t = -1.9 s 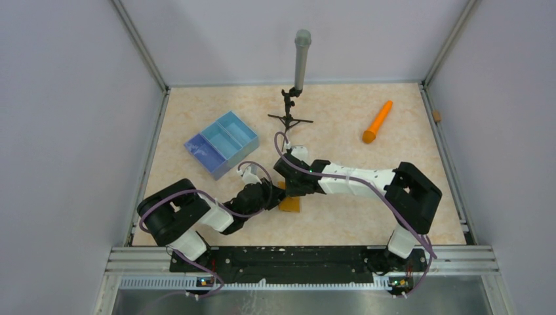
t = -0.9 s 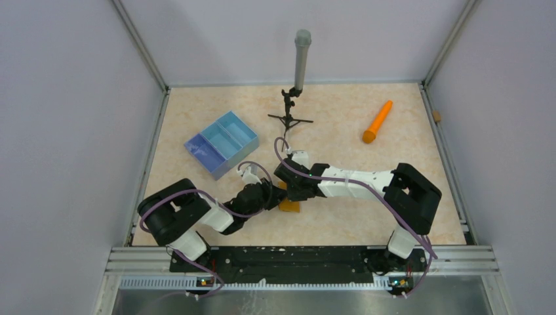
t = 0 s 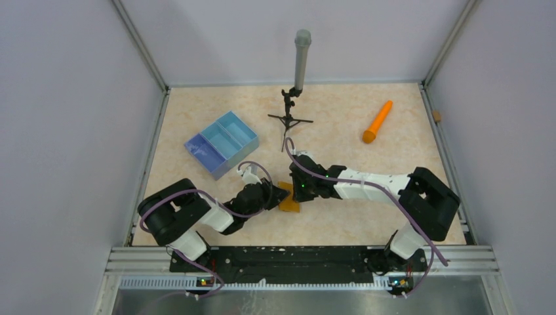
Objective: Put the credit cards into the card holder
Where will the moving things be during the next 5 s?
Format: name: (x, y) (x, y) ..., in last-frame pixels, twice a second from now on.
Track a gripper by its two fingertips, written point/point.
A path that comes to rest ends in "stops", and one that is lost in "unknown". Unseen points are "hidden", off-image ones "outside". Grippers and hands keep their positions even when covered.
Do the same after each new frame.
robot's left gripper: (287, 194)/(288, 193) (287, 194)/(289, 193) (287, 194)/(289, 193) (287, 195)/(289, 193) (287, 194)/(289, 193) (285, 201)/(294, 196) (274, 207)/(284, 203) stops
robot's right gripper: (293, 198)/(294, 198) (292, 197)/(292, 197) (291, 197)/(291, 197) (291, 199)/(292, 199) (287, 195)/(301, 194) (300, 188)/(317, 185) (294, 192)/(305, 190) (284, 198)/(291, 196) (290, 198)/(292, 197) stops

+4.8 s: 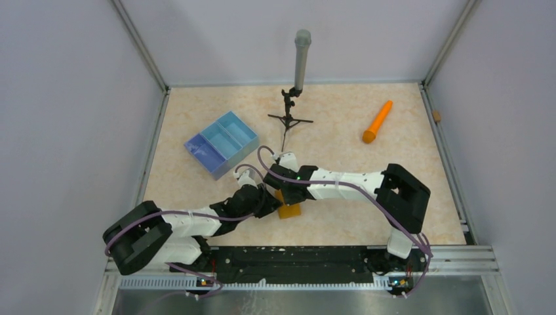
mustard yellow card holder: (288, 203) (288, 203) (288, 203) (288, 203) (288, 203) (288, 203) (288, 202) (289, 202) (289, 201) (294, 201) (303, 198)
robot's left gripper: (276, 206)/(281, 204) (276, 206)/(281, 204) (276, 206)/(281, 204) (276, 206)/(281, 204) (276, 206)/(281, 204) (276, 206)/(280, 204) (276, 206)/(281, 204) (276, 206)/(281, 204) (277, 205)/(282, 202) (278, 203)/(283, 200) (263, 203)/(280, 197)

